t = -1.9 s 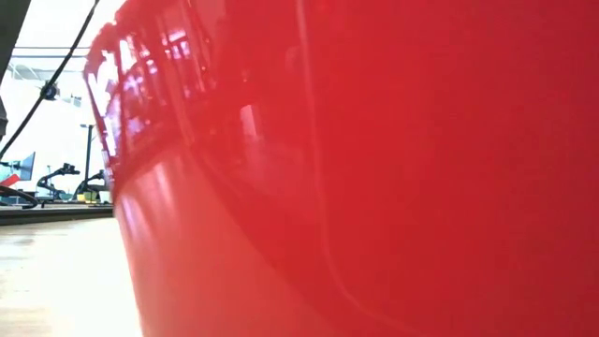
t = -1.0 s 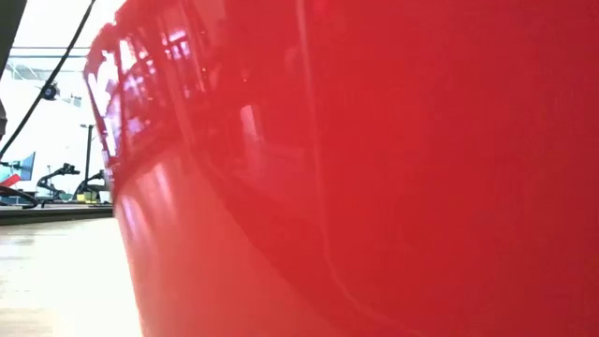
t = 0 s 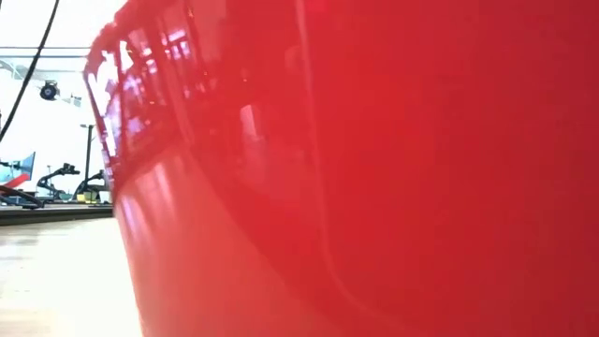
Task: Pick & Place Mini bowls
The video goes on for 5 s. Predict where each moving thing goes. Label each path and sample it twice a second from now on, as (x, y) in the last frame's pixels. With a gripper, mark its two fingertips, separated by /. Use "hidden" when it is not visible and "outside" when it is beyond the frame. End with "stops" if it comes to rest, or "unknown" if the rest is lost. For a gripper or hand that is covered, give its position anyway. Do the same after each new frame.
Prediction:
red mini bowl: (360, 168) (360, 168) (360, 168) (360, 168) (360, 168) (359, 166) (347, 144) (303, 76) (275, 21) (265, 41) (261, 96)
left gripper: outside outside outside outside outside outside outside outside (212, 25)/(223, 21) (222, 46)/(231, 44) (239, 94)/(245, 92)

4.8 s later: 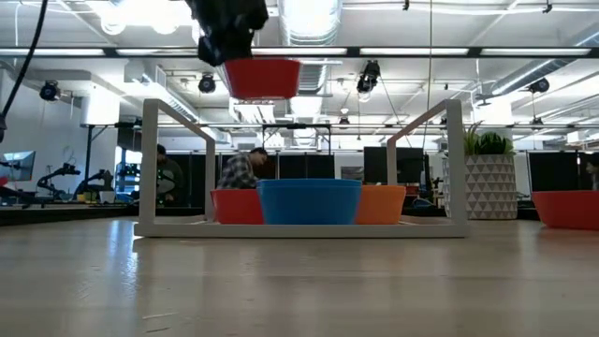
red mini bowl: (262, 78) (258, 124) (255, 170) (254, 175) (254, 183) (254, 187) (254, 189) (254, 190) (253, 195) (253, 201) (253, 201)
left gripper: (234, 77)/(241, 74) (246, 121)/(251, 118) (257, 165)/(261, 162) (259, 167)/(262, 163) (262, 161)/(265, 157) (263, 156)/(266, 152) (257, 161)/(260, 159) (251, 167)/(255, 165) (255, 149)/(259, 146) (266, 114)/(270, 111) (256, 36)/(259, 33)

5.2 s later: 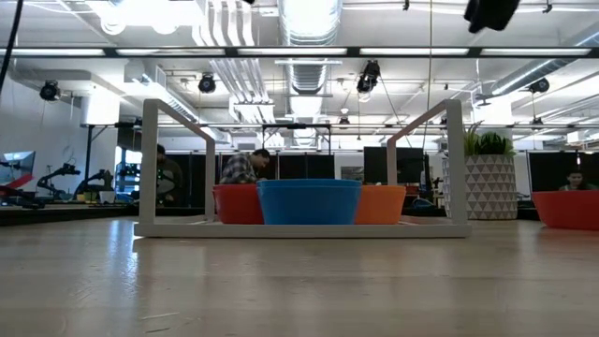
red mini bowl: (577, 209) (577, 209) (577, 209) (577, 209) (577, 209) (577, 209) (577, 209) (577, 209) (574, 209) (563, 204) (508, 133)
right gripper: outside (523, 101)/(530, 99) (542, 129)/(548, 127) (560, 157)/(566, 155) (568, 177)/(575, 174) (562, 186)/(570, 181) (557, 199)/(566, 194) (552, 202)/(561, 199) (549, 213)/(557, 209) (545, 215)/(551, 212) (500, 146)/(505, 142)

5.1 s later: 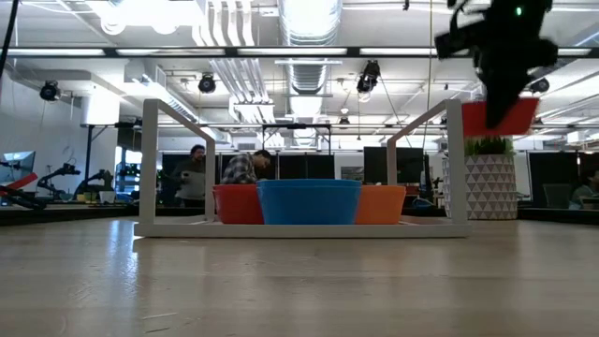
red mini bowl: (495, 116) (447, 78) (399, 39) (382, 24) (380, 22) (378, 22) (377, 25) (374, 28) (353, 42) (327, 59) (301, 76)
left gripper: outside outside outside outside outside (344, 7)/(358, 1) (344, 13)/(359, 6) (344, 20)/(353, 16) (328, 33)/(335, 29) (307, 47)/(313, 44) (286, 62)/(292, 58)
right gripper: (490, 129)/(494, 124) (449, 93)/(453, 88) (409, 58)/(412, 51) (393, 45)/(396, 38) (389, 43)/(393, 36) (388, 43)/(391, 36) (388, 45)/(392, 39) (387, 47)/(391, 41) (389, 43)/(388, 34) (391, 37)/(386, 26) (394, 31)/(383, 18)

